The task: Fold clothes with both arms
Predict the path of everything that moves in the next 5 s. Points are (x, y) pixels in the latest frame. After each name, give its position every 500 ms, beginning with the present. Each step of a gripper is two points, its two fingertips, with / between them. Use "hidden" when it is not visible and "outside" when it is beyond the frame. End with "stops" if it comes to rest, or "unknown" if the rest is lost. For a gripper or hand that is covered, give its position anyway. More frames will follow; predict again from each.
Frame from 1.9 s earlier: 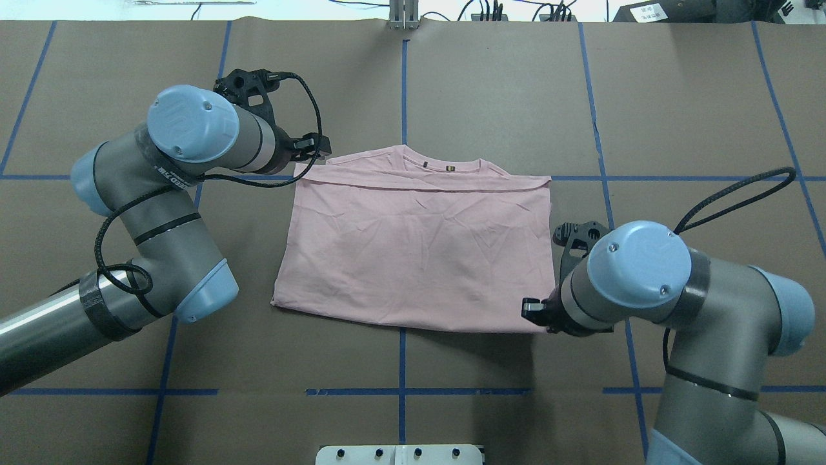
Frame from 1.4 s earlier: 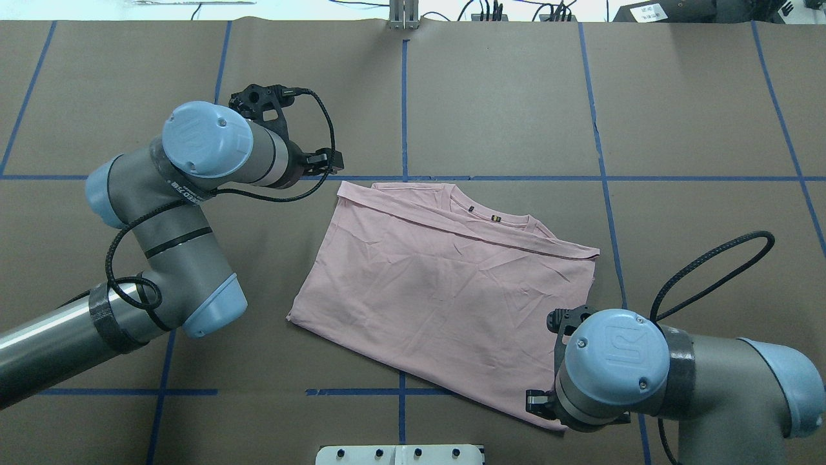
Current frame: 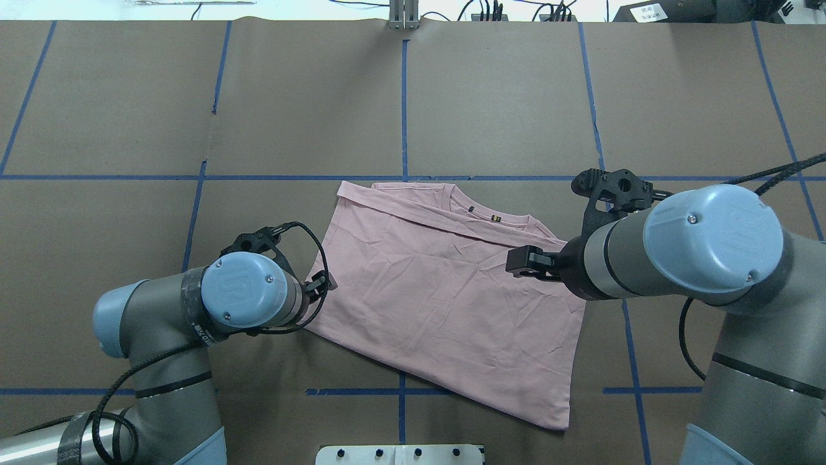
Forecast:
pink shirt: (447, 297) (447, 297) (447, 297) (446, 297) (438, 284) (430, 271) (413, 247) (408, 222) stops
robot's left gripper: (278, 316)/(322, 291) (280, 331)/(321, 307) (282, 327)/(318, 306) (297, 317)/(305, 313) (297, 293)/(298, 293) (296, 215)/(297, 215) (307, 139)/(307, 139) (339, 105)/(340, 105) (338, 99)/(342, 97) (320, 111)/(356, 100) (279, 148)/(322, 134)
robot's right gripper: (517, 271)/(576, 284) (513, 266)/(571, 278) (511, 264)/(569, 277) (511, 264)/(569, 277) (512, 264)/(570, 277) (512, 264)/(570, 278) (512, 264)/(570, 278) (512, 265)/(570, 278) (513, 261)/(570, 275) (508, 252)/(565, 266) (505, 252)/(562, 265)

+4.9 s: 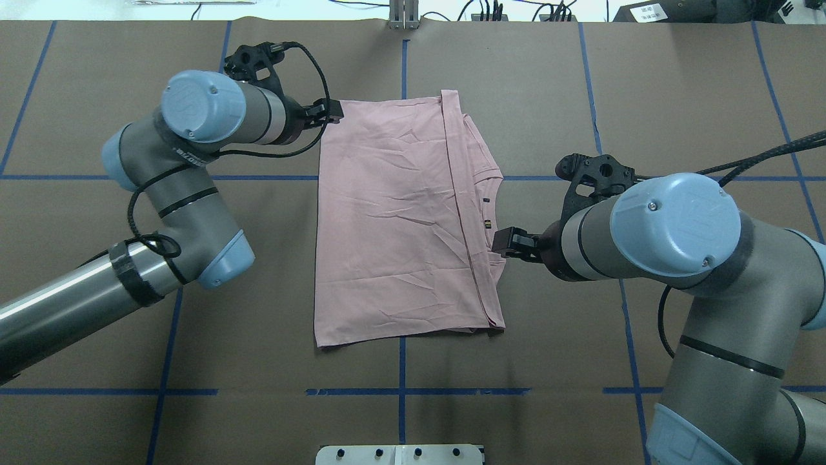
robot's left gripper: (291, 135)/(334, 120) (259, 229)/(304, 208) (286, 315)/(331, 291) (295, 338)/(340, 314) (302, 347)/(345, 323) (308, 345)/(340, 328) (321, 340)/(332, 334) (326, 336)/(327, 335) (324, 323)/(326, 322) (322, 309)/(324, 308) (321, 307)/(323, 307)
robot's right gripper: (506, 252)/(562, 265) (502, 251)/(559, 265) (501, 251)/(558, 264) (501, 250)/(557, 264) (501, 250)/(557, 264) (501, 250)/(558, 264) (502, 250)/(558, 263) (502, 250)/(558, 264) (476, 264)/(528, 283) (448, 278)/(495, 301) (439, 284)/(480, 309)

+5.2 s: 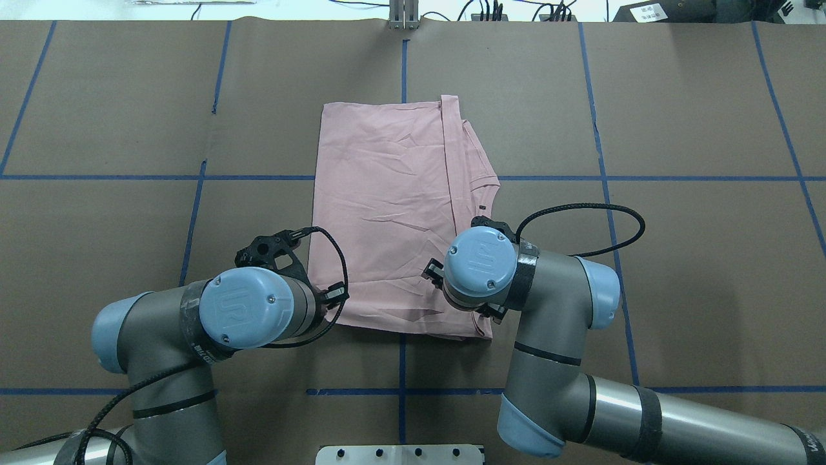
pink shirt: (401, 220) (401, 220) (401, 220) (401, 220) (401, 220) (401, 220) (401, 220) (392, 260) (389, 275) (390, 272) (391, 260)
robot's left gripper: (320, 307)/(322, 307) (319, 307)/(321, 306) (319, 307)/(321, 306) (319, 307)/(321, 306) (319, 306)/(321, 306) (319, 306)/(321, 306) (322, 309)/(324, 308) (307, 363)/(309, 362) (310, 417)/(312, 416) (308, 353)/(310, 352) (316, 313)/(317, 312)
robot's right gripper: (441, 285)/(482, 310) (444, 289)/(486, 314) (443, 306)/(485, 331) (444, 310)/(482, 333) (448, 312)/(476, 329) (457, 314)/(458, 314) (452, 309)/(454, 310) (461, 333)/(463, 334) (451, 365)/(453, 366) (453, 324)/(455, 325) (449, 283)/(450, 284)

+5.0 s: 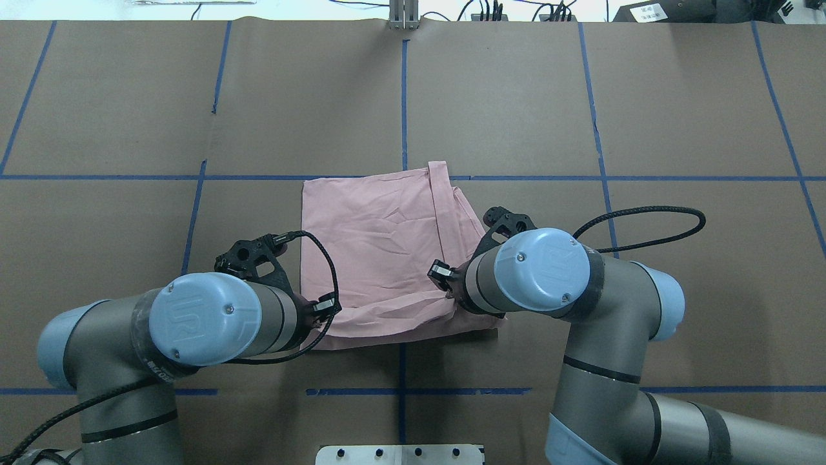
pink shirt: (391, 260) (391, 235) (388, 202) (389, 195) stops
robot's left gripper: (315, 312)/(317, 311) (320, 235)/(322, 234) (298, 165)/(308, 159) (280, 154)/(317, 132) (267, 137)/(309, 115) (157, 84)/(206, 73) (21, 34)/(83, 43) outside outside outside outside
robot's right gripper: (449, 282)/(450, 283) (431, 210)/(433, 211) (422, 143)/(429, 148) (425, 100)/(456, 119) (454, 79)/(498, 90) (579, 65)/(627, 58) (764, 77)/(813, 60) outside outside outside outside

